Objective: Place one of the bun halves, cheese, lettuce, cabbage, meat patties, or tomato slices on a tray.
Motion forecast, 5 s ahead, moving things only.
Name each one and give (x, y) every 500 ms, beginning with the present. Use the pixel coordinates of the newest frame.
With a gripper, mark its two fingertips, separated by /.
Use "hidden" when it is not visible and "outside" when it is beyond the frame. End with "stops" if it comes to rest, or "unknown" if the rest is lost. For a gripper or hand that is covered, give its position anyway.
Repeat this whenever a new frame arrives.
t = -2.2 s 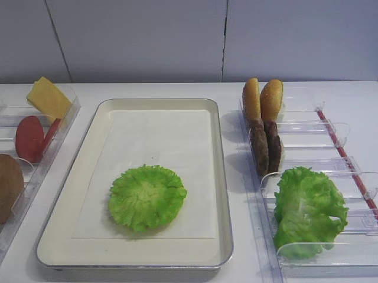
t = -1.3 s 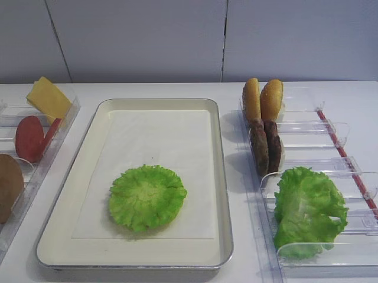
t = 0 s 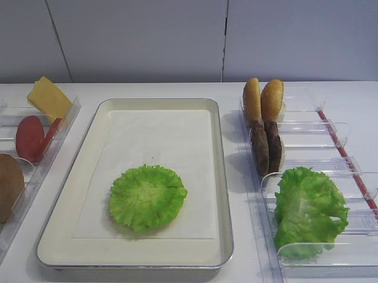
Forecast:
robot's left gripper: outside outside/(10, 157) (12, 117)/(45, 132) (33, 110)/(63, 125) (43, 115)/(66, 128) (37, 116)/(58, 128) (48, 123)/(69, 133) (48, 127)/(66, 135) (50, 129)/(60, 134) (52, 130)/(55, 132) (48, 125)/(52, 127)

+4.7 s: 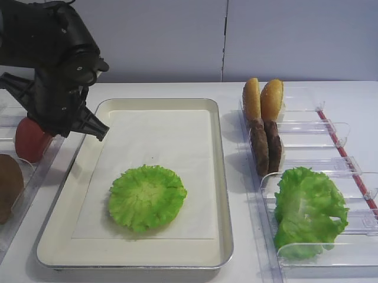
red tomato slice: (46, 139) (38, 136) (48, 126) (58, 132) (67, 145) (81, 170) (100, 158) (117, 151) (130, 164) (140, 176) (145, 179)
robot's left gripper: (51, 130)/(55, 132) (43, 121)/(46, 123) (54, 110)/(58, 112) (60, 117)/(64, 119) (66, 130)/(70, 131) (76, 157)/(81, 158) (98, 153)/(102, 153) (108, 138)/(112, 137) (110, 139)/(113, 137) (126, 163)/(129, 161) (130, 169)/(132, 167)

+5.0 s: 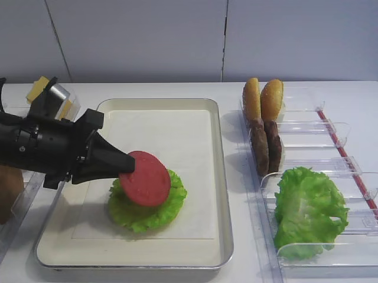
red tomato slice: (145, 179) (147, 184) (146, 186) (143, 189) (141, 195) stops
robot's left gripper: (130, 169)/(132, 167) (133, 176)/(134, 174) (131, 178)/(135, 174) (128, 180)/(145, 159) (115, 185)/(137, 167) (88, 170)/(114, 159) (9, 126)/(44, 127) outside outside outside outside

